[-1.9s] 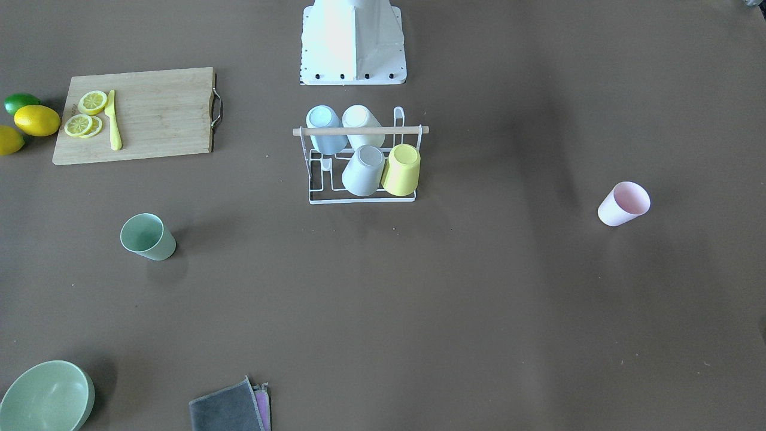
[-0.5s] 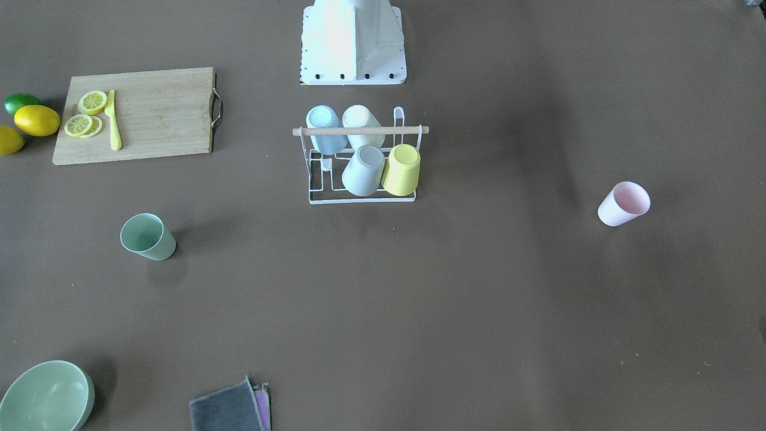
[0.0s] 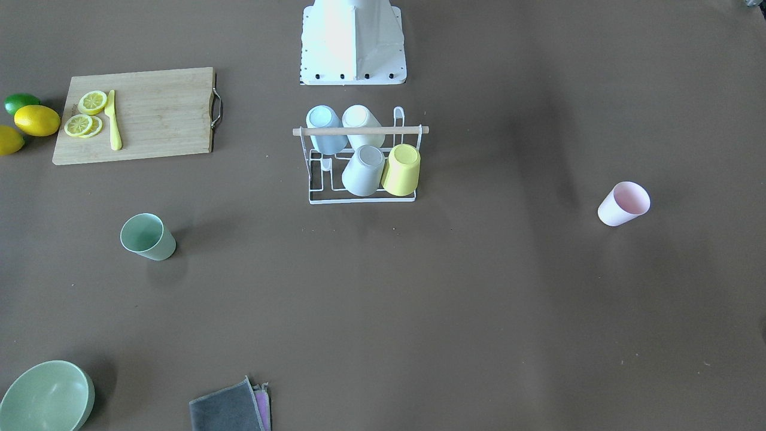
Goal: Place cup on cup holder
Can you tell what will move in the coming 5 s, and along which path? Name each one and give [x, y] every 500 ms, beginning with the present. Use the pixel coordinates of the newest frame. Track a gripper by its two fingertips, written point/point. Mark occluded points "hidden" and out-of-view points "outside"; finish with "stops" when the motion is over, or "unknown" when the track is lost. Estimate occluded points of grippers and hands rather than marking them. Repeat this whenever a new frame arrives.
robot's left gripper: outside outside outside outside outside outside outside outside/[729, 176] [748, 193]/[696, 185] [721, 200]/[670, 191] [687, 211]/[640, 202]
robot's right gripper: outside outside outside outside [30, 182]/outside [98, 200]/[46, 223] [154, 226]/[108, 255] [180, 231]/[142, 265] [188, 228]/[157, 262] [185, 223]/[158, 257] [178, 222]/[152, 256]

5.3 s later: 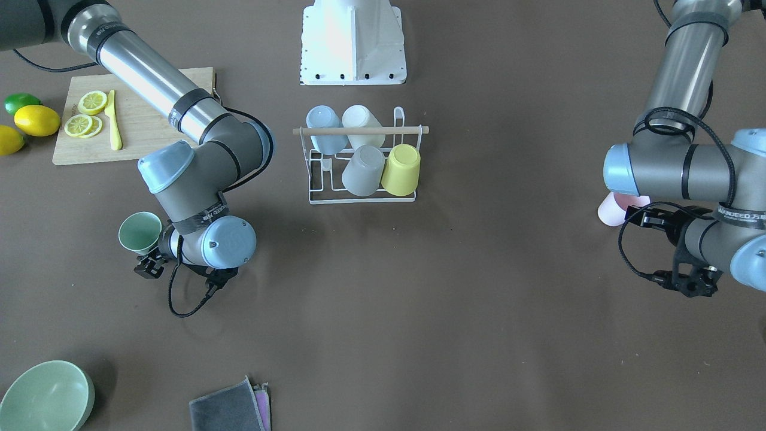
green cup: [146, 235] [140, 234] [135, 233] [130, 233] [127, 235] hidden hidden hidden hidden hidden hidden
robot's left gripper: [681, 219]/[635, 210] [671, 232]/[626, 223] [661, 230]/[616, 223] [658, 228]/[614, 223] [653, 225]/[611, 222] [649, 224]/[608, 221] [641, 220]/[600, 218] [637, 215]/[597, 213] stops
robot's right gripper: [174, 222]/[148, 256] [167, 223]/[141, 257] [160, 223]/[134, 258] [156, 223]/[130, 258] [150, 228]/[130, 255] [127, 236]/[108, 265] [90, 249]/[68, 280] [70, 238]/[47, 270] [87, 236]/[66, 269] [97, 223]/[78, 255] [96, 225]/[80, 259]

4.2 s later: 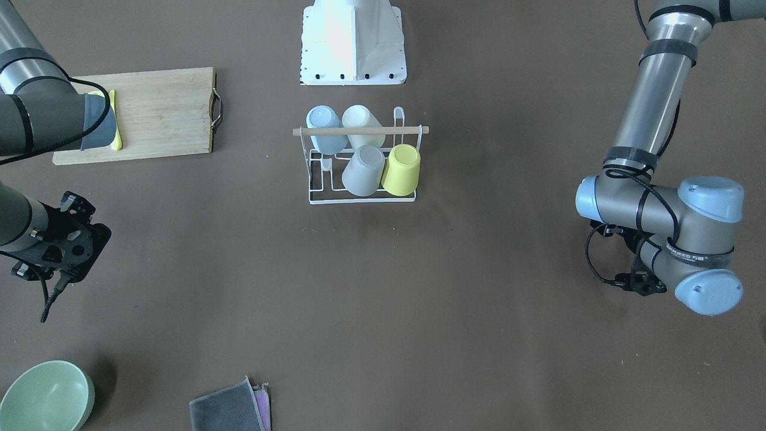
green cup: hidden hidden hidden hidden hidden [149, 221] [170, 200] [196, 185] [228, 170] [271, 155] [314, 140]
pink cup: hidden hidden hidden hidden hidden [656, 189] [664, 244] [597, 257] [540, 247] [503, 199] [465, 150]
robot's left gripper: [638, 213]/[598, 210] [637, 212]/[599, 209] [630, 210]/[602, 208] [642, 199]/[612, 197] [657, 198]/[624, 192] [664, 214]/[630, 200] [671, 268]/[632, 250] [590, 294]/[554, 276] [555, 278]/[522, 254] [513, 234]/[485, 204] [468, 174]/[442, 142]
robot's right gripper: [94, 227]/[74, 260] [93, 225]/[75, 258] [102, 224]/[87, 259] [128, 228]/[118, 263] [156, 221]/[150, 257] [173, 201]/[166, 238] [200, 188]/[188, 226] [218, 178]/[201, 217] [268, 163]/[247, 202] [321, 136]/[300, 176] [345, 132]/[325, 170]

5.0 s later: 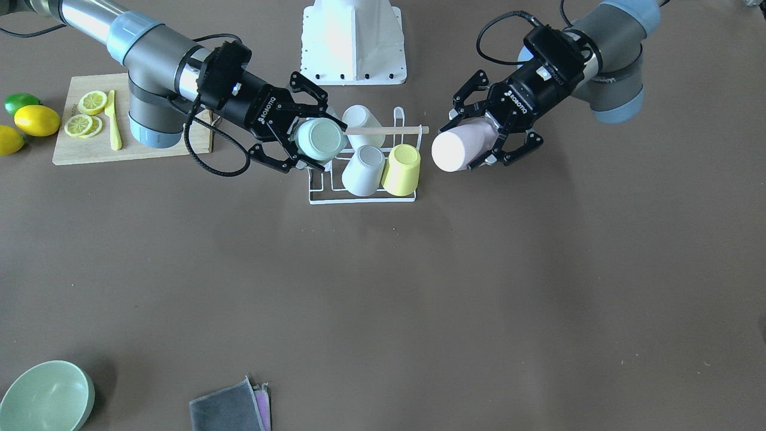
green cup: [318, 139] [327, 143] [335, 148] [343, 152] [341, 151] [339, 150] [336, 154] [330, 169] [327, 178] stops
pink cup: [462, 146] [448, 127] [433, 107] [419, 87] [410, 91] [401, 94] [394, 97] [395, 99] stops
robot's left gripper: [466, 169]/[440, 137] [457, 127]/[432, 95] [441, 112]/[418, 83] [418, 100]/[396, 73] [400, 99]/[379, 73] [394, 102]/[373, 77] [397, 113]/[376, 89] stops
robot's right gripper: [347, 132]/[326, 170] [361, 147]/[341, 181] [366, 150]/[347, 182] [368, 148]/[349, 178] [364, 149]/[345, 179] [362, 149]/[344, 179] [360, 144]/[341, 176] [357, 136]/[332, 177] [359, 136]/[334, 177] [372, 121]/[346, 162] [365, 102]/[334, 146]

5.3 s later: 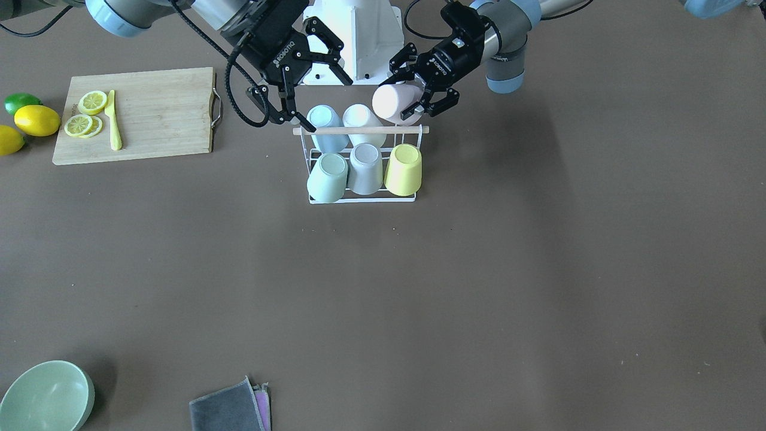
pink cup: [399, 103] [401, 117] stops
robot's left gripper: [401, 116]/[380, 92] [406, 119]/[385, 95] [422, 123]/[393, 91] [425, 120]/[395, 88] [444, 134]/[407, 103] [506, 182]/[454, 158] [605, 246]/[541, 224] [684, 241]/[614, 225] [719, 199]/[653, 192] outside/[714, 183] outside
robot's right gripper: [350, 87]/[316, 131] [250, 130]/[211, 172] [95, 180]/[34, 219] outside outside outside outside outside outside outside outside

